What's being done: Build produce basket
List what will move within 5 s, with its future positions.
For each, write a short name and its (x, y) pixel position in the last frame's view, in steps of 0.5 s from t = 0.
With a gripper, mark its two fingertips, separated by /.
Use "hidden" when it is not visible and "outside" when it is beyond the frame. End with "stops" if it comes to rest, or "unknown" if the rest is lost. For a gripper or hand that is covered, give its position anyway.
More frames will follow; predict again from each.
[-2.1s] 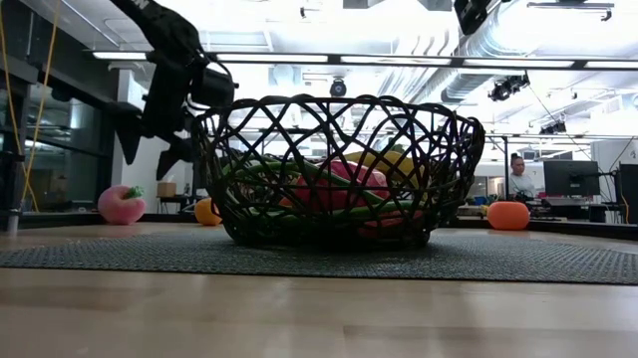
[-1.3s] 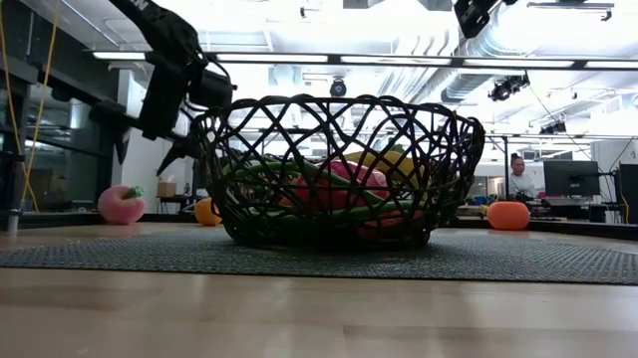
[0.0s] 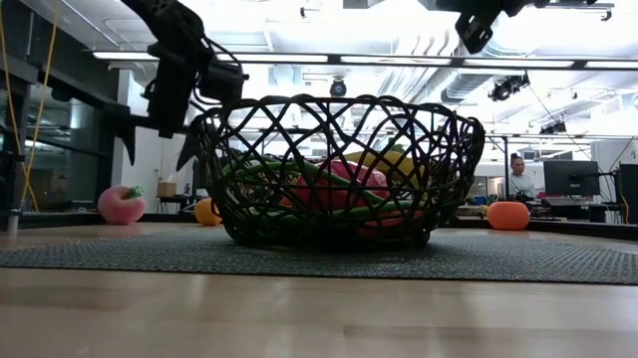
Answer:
robot's left gripper: (133, 150)/(175, 157) (136, 155)/(179, 159) (133, 160)/(176, 164) (93, 141)/(132, 162) (97, 150)/(129, 173) (106, 151)/(138, 172) (106, 167)/(140, 185) (85, 175)/(121, 198) (93, 174)/(133, 199) (96, 175)/(139, 201) (92, 175)/(136, 205)
robot's right gripper: (437, 4)/(437, 4) (435, 14)/(435, 14) (437, 19)/(437, 19) stops

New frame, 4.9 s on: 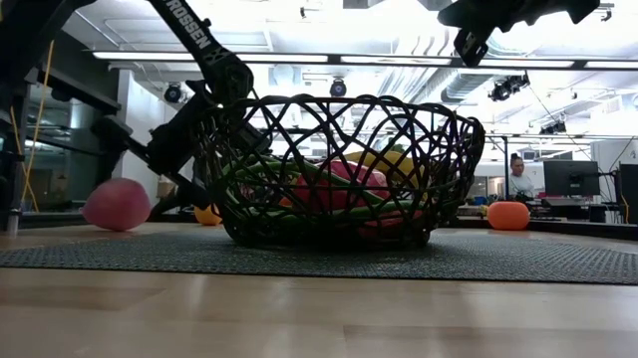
pink peach: (118, 205) (117, 194) (161, 166) (249, 111) (268, 103) (287, 95) (306, 87) (303, 114) (303, 116) (309, 122) (313, 133)
robot's left gripper: (94, 175)/(138, 205) (95, 167)/(139, 198) (138, 150)/(184, 162) (233, 112)/(268, 93) (307, 46)/(331, 3) (314, 39)/outside (312, 85)/(332, 48) (315, 104)/(327, 83) (314, 104)/(326, 90) (319, 105)/(332, 92) (321, 117)/(336, 111)
robot's right gripper: (437, 19)/(437, 19) (436, 19)/(436, 19) (436, 19)/(436, 19) (435, 18)/(435, 18) outside outside outside (452, 26)/(452, 26) stops

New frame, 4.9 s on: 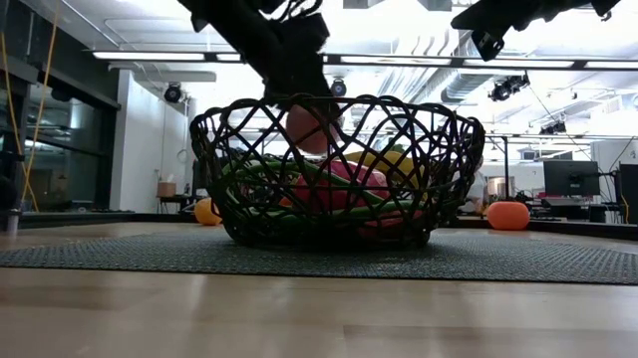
pink peach: (314, 127) (307, 155) (294, 163) (281, 171) (270, 177) stops
robot's left gripper: (324, 112)/(337, 103) (319, 140)/(336, 136) (319, 138)/(332, 136) (325, 119)/(341, 113) (332, 29)/outside outside (252, 9)/outside (251, 0)/outside outside (239, 17)/(239, 17) (237, 13)/(237, 13)
robot's right gripper: (452, 24)/(452, 24) (452, 23)/(452, 23) (452, 23)/(452, 23) (452, 23)/(452, 23) (452, 23)/(452, 23) (445, 5)/(445, 5) outside (441, 0)/(441, 0) outside outside outside

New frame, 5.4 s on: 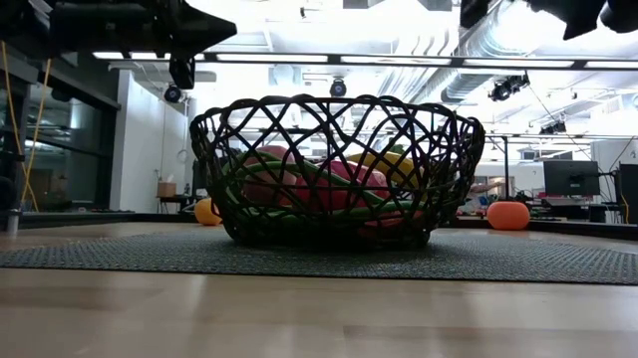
robot's left gripper: (237, 14)/(237, 14) (237, 14)/(237, 14) (238, 15)/(238, 15) (245, 17)/(245, 17) (242, 1)/(242, 1) (242, 1)/(242, 1) (244, 4)/(244, 4) (247, 13)/(247, 13) (245, 10)/(245, 10) (244, 12)/(244, 12) (244, 15)/(244, 15)
robot's right gripper: outside outside (427, 20)/(427, 20) (427, 30)/(427, 30) (428, 30)/(428, 30) (428, 31)/(428, 31) (425, 77)/(425, 77) (430, 146)/(450, 149) (474, 200)/(509, 192) (481, 206)/(518, 197) (487, 214)/(525, 205)

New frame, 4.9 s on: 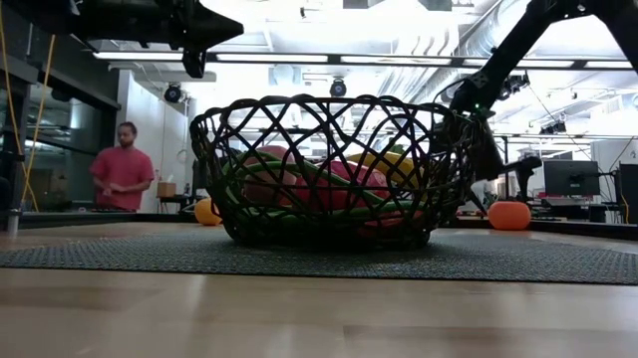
red-orange round fruit: (508, 216) (508, 213) (508, 210) (501, 192) (469, 114) (436, 36) (429, 9) (429, 6) (419, 18) (405, 70) (410, 107)
robot's left gripper: (244, 15)/(244, 15) (244, 15)/(244, 15) (244, 15)/(244, 15) (244, 15)/(244, 15) (244, 15)/(244, 15) outside outside outside outside stops
robot's right gripper: (486, 213)/(523, 204) (484, 217)/(523, 210) (480, 227)/(518, 218) (487, 213)/(519, 201) (437, 124)/(466, 134) (414, 13)/(420, 48) outside/(410, 19) outside/(409, 17) outside/(401, 31) (394, 51)/(375, 90) (410, 112)/(388, 139)

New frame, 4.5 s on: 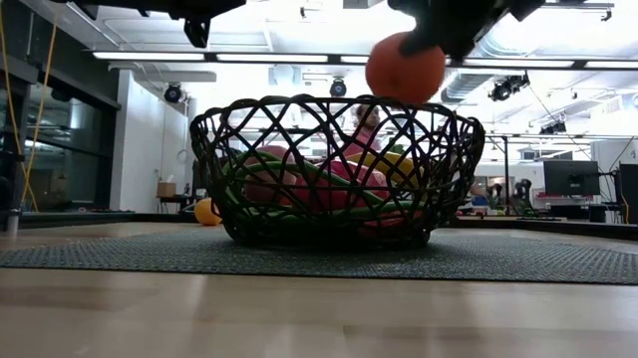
red-orange round fruit: (405, 70) (410, 107) (416, 126) (420, 148) (420, 161) stops
robot's left gripper: outside outside outside outside outside outside outside outside outside (233, 49)/(236, 42) (220, 130)/(244, 117)
robot's right gripper: (394, 51)/(375, 90) (410, 112)/(388, 139) (403, 120)/(391, 145) (411, 122)/(393, 151) (398, 45)/(392, 85) outside/(420, 46) (434, 2)/(419, 46) (430, 16)/(419, 57) (430, 16)/(419, 56) (431, 16)/(419, 55) (431, 21)/(419, 61)

